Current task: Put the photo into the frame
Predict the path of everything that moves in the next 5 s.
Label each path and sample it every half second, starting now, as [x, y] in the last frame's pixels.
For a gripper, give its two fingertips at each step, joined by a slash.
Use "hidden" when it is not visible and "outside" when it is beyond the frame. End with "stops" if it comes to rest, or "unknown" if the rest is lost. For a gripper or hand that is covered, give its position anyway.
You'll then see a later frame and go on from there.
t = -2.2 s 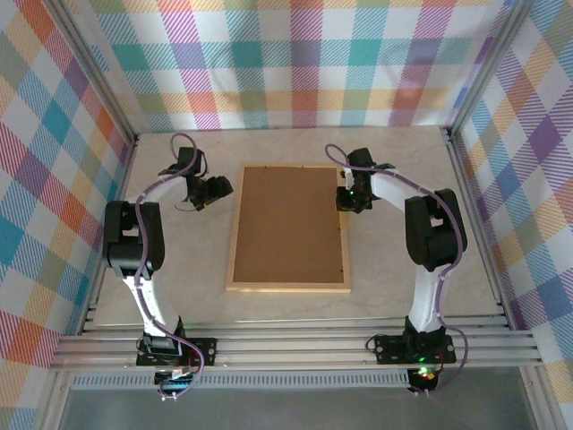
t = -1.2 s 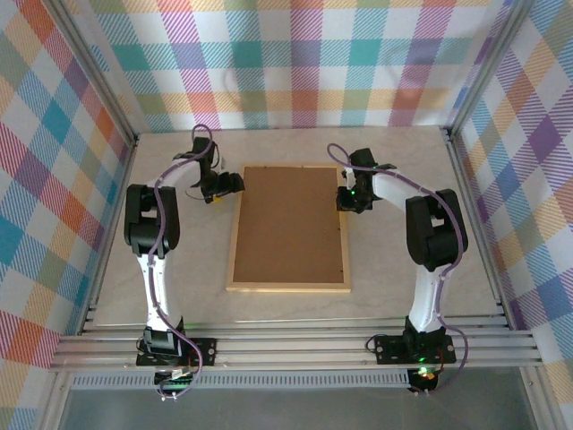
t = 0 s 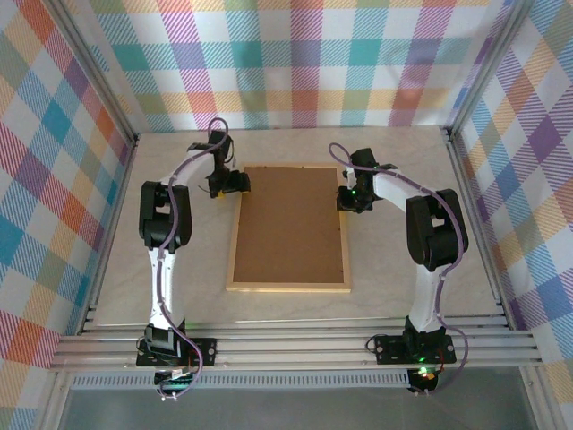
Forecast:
robot's left gripper: [227, 197]/[247, 194] [227, 197]/[247, 194] [231, 201]/[253, 198] [210, 209]/[233, 203] [213, 226]/[235, 218] [215, 231]/[237, 223] [216, 232]/[237, 224] [220, 231]/[242, 224] [225, 230]/[247, 224] [229, 228]/[252, 223] [214, 234]/[237, 226]

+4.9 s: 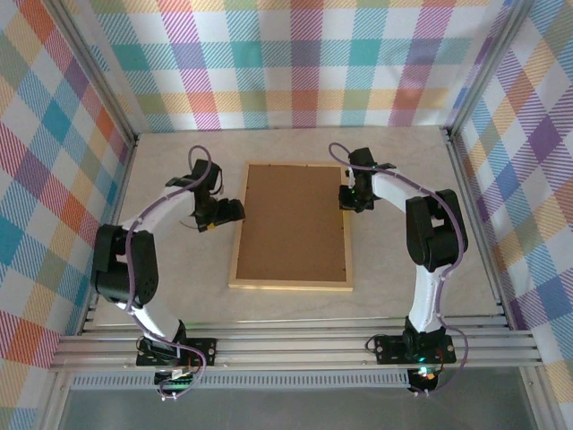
robot's left gripper: [216, 226]/[239, 219] [209, 262]/[233, 254] [211, 270]/[234, 261] [215, 270]/[238, 261] [223, 269]/[246, 263] [225, 267]/[249, 263] [231, 254]/[256, 251] [214, 230]/[239, 221] [223, 223]/[248, 210] [230, 221]/[253, 206] [236, 214]/[260, 199]
robot's right gripper: [343, 208]/[347, 208] [343, 208]/[347, 208] [343, 208]/[347, 208] [343, 208]/[347, 208] [346, 205]/[350, 206] [346, 205]/[350, 205] [345, 206]/[349, 207] [340, 205]/[360, 206] [340, 240]/[363, 245] [326, 260]/[345, 269] [319, 261]/[337, 270]

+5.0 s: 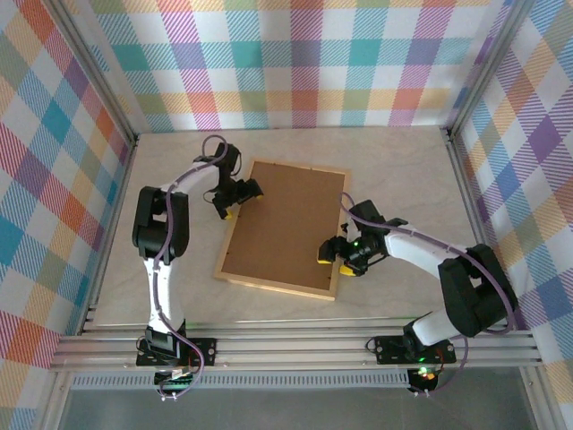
wooden picture frame: [286, 228] [300, 220] [306, 213] [305, 211] [305, 212] [305, 213] [306, 222] [301, 224] stops
robot's left gripper: [236, 214]/[260, 199] [258, 190]/[280, 178] [261, 172]/[284, 162] [224, 193]/[250, 180] [223, 241]/[248, 226] [231, 228]/[253, 210] [234, 209]/[257, 194] [239, 192]/[262, 178] [217, 199]/[243, 186] [206, 232]/[232, 218] [215, 233]/[239, 217]
robot's right gripper: [319, 261]/[337, 270] [318, 262]/[337, 270] [309, 256]/[328, 262] [327, 178]/[355, 180] [357, 160]/[383, 164] [354, 179]/[376, 186] [362, 211]/[385, 221] [354, 233]/[378, 245] [361, 204]/[380, 208] [360, 180]/[378, 183] [359, 188]/[376, 191]

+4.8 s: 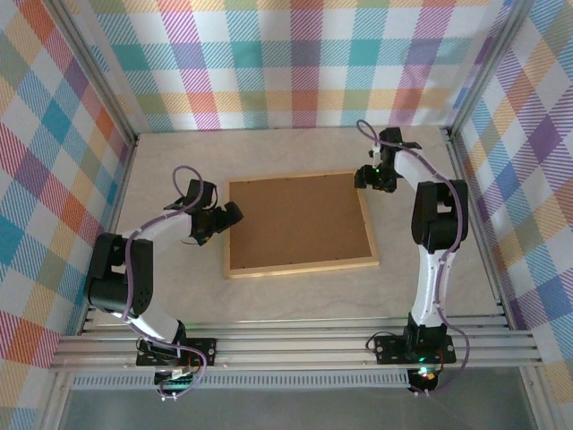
robot's left gripper: [212, 234]/[236, 218] [219, 235]/[243, 219] [221, 235]/[246, 220] [222, 235]/[247, 220] [221, 234]/[247, 220] [216, 226]/[241, 211] [220, 228]/[244, 212] [223, 229]/[246, 213] [223, 229]/[247, 214] [221, 225]/[244, 209] [210, 224]/[234, 208]
robot's right gripper: [359, 187]/[376, 189] [359, 188]/[376, 191] [356, 190]/[373, 191] [349, 191]/[369, 190] [352, 182]/[375, 181] [366, 209]/[390, 210] [363, 220]/[387, 223] [362, 223]/[385, 227] [357, 225]/[380, 227] [352, 207]/[375, 209] [354, 204]/[368, 205]

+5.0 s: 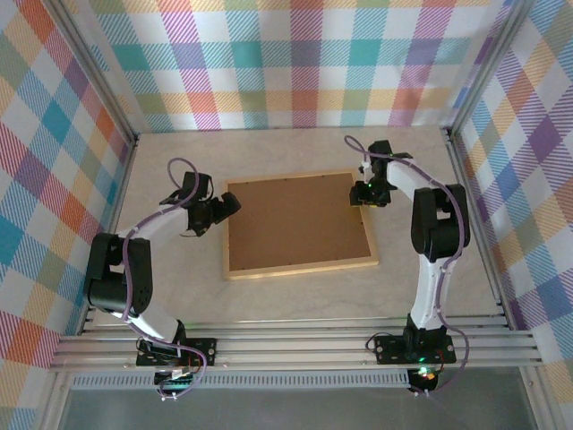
robot's left gripper: [210, 224]/[234, 208] [203, 220]/[226, 207] [208, 211]/[226, 205] [210, 212]/[228, 205] [212, 213]/[230, 206] [216, 213]/[235, 207] [219, 212]/[240, 206] [219, 211]/[243, 203] [198, 229]/[223, 217] [199, 262]/[224, 249] [202, 263]/[227, 251]
robot's right gripper: [354, 204]/[368, 205] [359, 205]/[365, 206] [362, 215]/[368, 216] [362, 215]/[368, 216] [362, 215]/[368, 216] [363, 216]/[369, 216] stops

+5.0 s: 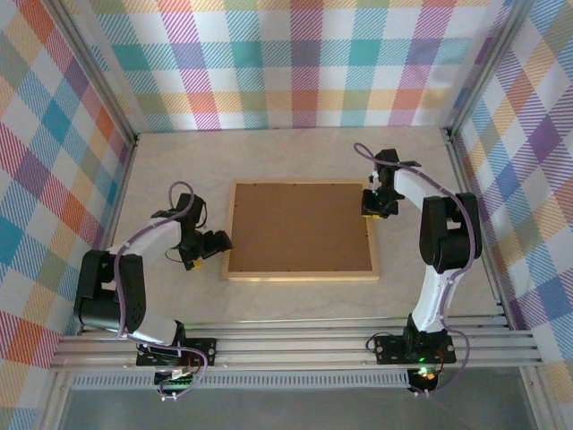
robot's left gripper: [202, 263]/[227, 251] [207, 265]/[232, 254] [205, 253]/[230, 243] [201, 256]/[227, 246] [206, 260]/[231, 249] [209, 261]/[233, 249] [204, 252]/[230, 240] [203, 262]/[229, 250] [210, 259]/[235, 246] [213, 259]/[236, 245] [235, 268]/[258, 253]
robot's right gripper: [365, 215]/[372, 216] [365, 215]/[372, 216] [365, 215]/[372, 216] [365, 215]/[372, 216] [365, 215]/[372, 216] [365, 215]/[372, 216] [365, 215]/[372, 216] [365, 215]/[372, 216] [359, 216]/[381, 219] [349, 212]/[369, 217] [338, 183]/[355, 189]

